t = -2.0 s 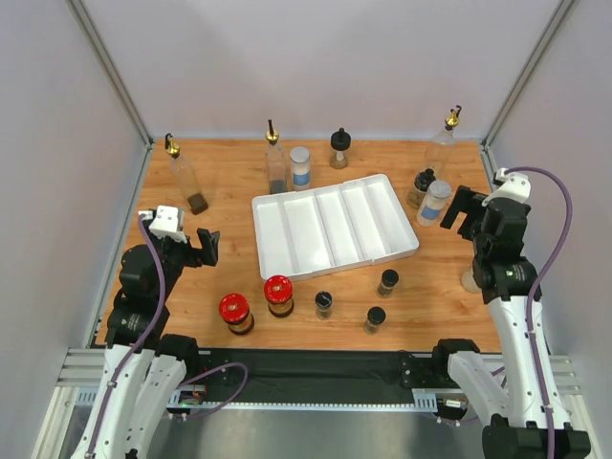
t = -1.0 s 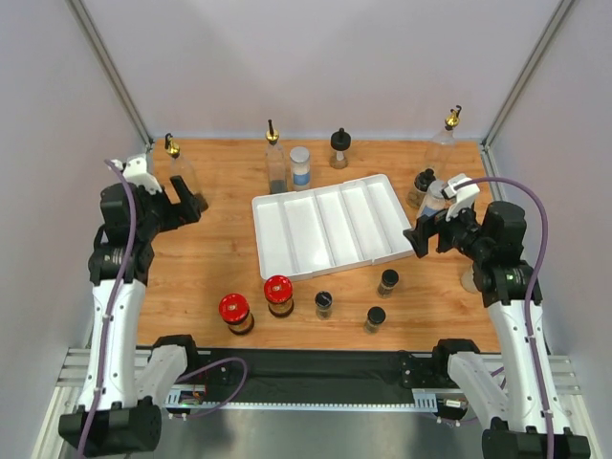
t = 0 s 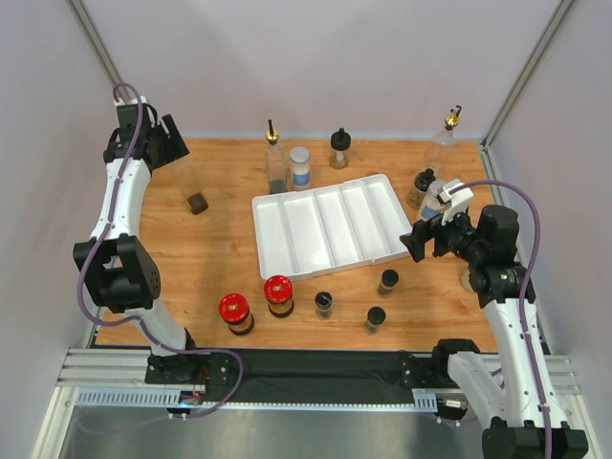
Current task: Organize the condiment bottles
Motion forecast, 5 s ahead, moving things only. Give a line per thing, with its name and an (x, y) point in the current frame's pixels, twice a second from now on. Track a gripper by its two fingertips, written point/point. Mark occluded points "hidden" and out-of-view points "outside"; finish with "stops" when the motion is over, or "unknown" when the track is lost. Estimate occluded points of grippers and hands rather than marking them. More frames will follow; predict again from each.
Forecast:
gold-spout bottle with dark sauce: (187, 181) (187, 181) (187, 181) (197, 176) (224, 178) (242, 183) (258, 185) (266, 182) (267, 183) stops
robot's left gripper: (161, 161)/(185, 150) (171, 151)/(186, 146) (173, 149)/(186, 146) (181, 147)/(194, 144) (207, 141)/(221, 139) (232, 149)/(245, 148) (249, 149)/(262, 148) (257, 147)/(269, 147) (259, 149)/(271, 149) (260, 152)/(272, 152) (254, 147)/(278, 149)

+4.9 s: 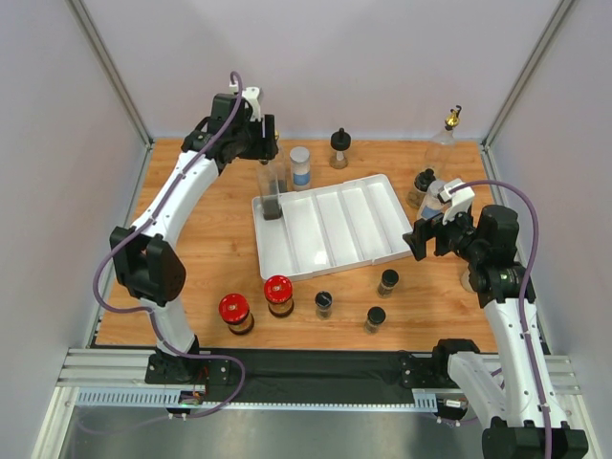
gold-spout bottle with dark sauce: (277, 164) (277, 164) (277, 164) (277, 164) (277, 164) (277, 164) (276, 164) (272, 162) (263, 162) (246, 168) (235, 181)
robot's left gripper: (256, 149)/(278, 150) (249, 128)/(277, 130) (255, 125)/(281, 127) (259, 130)/(283, 133) (262, 132)/(283, 134) (265, 132)/(280, 134) (267, 132)/(279, 133) (263, 130)/(275, 131) (253, 128)/(265, 129) (235, 133)/(248, 133) (222, 149)/(235, 149)

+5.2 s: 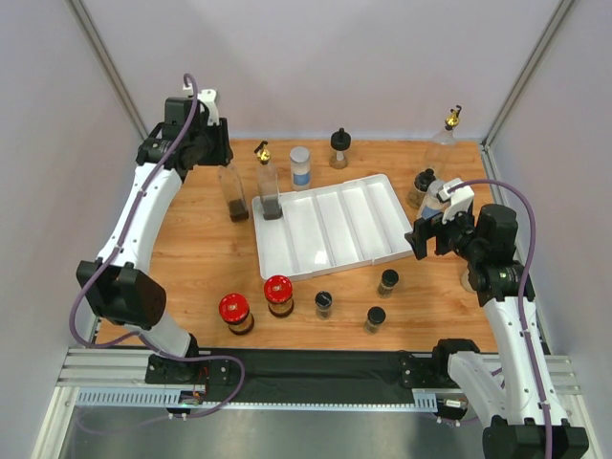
gold-spout bottle with dark sauce: (231, 186) (230, 200) (234, 208) (239, 208) (249, 202) (258, 199) (265, 194) (266, 199) (269, 202) stops
robot's left gripper: (218, 154)/(232, 154) (216, 170)/(229, 170) (216, 176)/(230, 177) (226, 177)/(239, 179) (236, 170)/(249, 171) (251, 165)/(264, 167) (255, 163)/(267, 164) (257, 163)/(269, 164) (261, 167)/(273, 168) (262, 167)/(275, 168) (253, 162)/(278, 165)

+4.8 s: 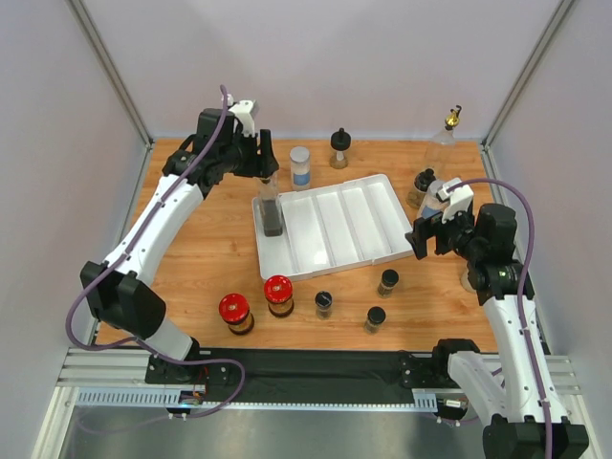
clear gold-spout bottle: (440, 150) (440, 150) (440, 150) (440, 150) (440, 150) (440, 150) (440, 150) (441, 149) (442, 148) (444, 146) (439, 135)
robot's left gripper: (256, 164)/(278, 166) (236, 154)/(269, 160) (186, 201)/(225, 209) (182, 228)/(219, 233) stops
robot's right gripper: (406, 234)/(438, 218) (407, 234)/(438, 218) (411, 217)/(443, 202) (414, 176)/(446, 165) (421, 164)/(454, 155) (435, 140)/(470, 136) (436, 128)/(465, 127) (439, 126)/(460, 125) (445, 123)/(456, 122) (451, 111)/(463, 110) (458, 92)/(470, 91)

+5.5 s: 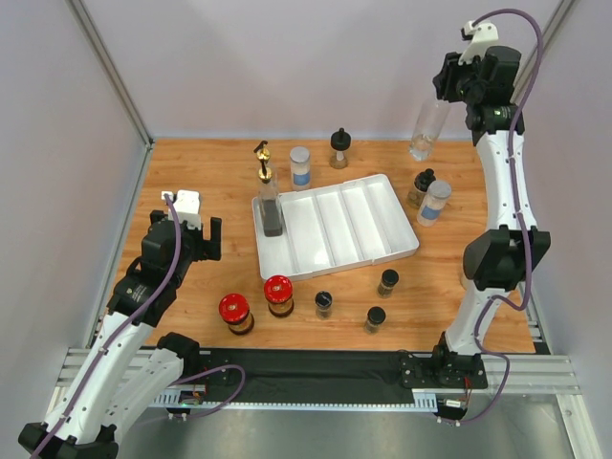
clear gold-spout bottle: (430, 124) (384, 147) (340, 179) (310, 206) (289, 219) (274, 229) stops
robot's right gripper: (439, 78)/(451, 76) (399, 94)/(410, 91) (336, 137)/(344, 129) (295, 182)/(299, 171) (267, 203)/(269, 191) (259, 210)/(260, 199) (259, 210)/(261, 200) (256, 212)/(260, 186) (256, 199)/(263, 167) (281, 166)/(300, 140) (296, 151)/(319, 133)

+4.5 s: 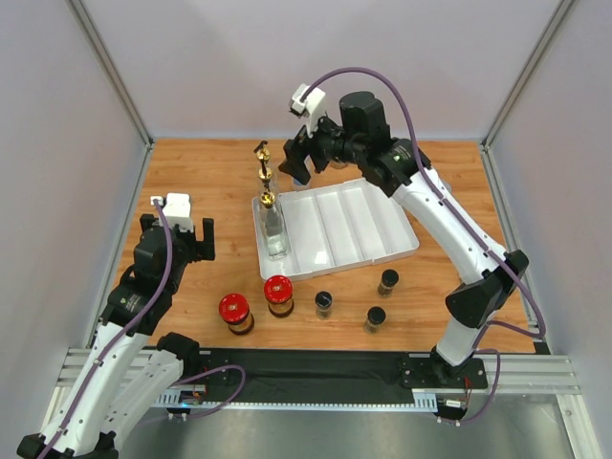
white shaker with blue label: (300, 169) (300, 169) (300, 169) (300, 169) (300, 169) (302, 166) (306, 165) (304, 181) (303, 193) stops
robot's right gripper: (282, 166)/(300, 140) (296, 151)/(319, 133) (297, 157)/(321, 143) (296, 166)/(319, 154) (292, 162)/(313, 151) (294, 161)/(308, 152) (302, 143)/(314, 132) (300, 173)/(311, 161) (294, 185)/(305, 175) stops

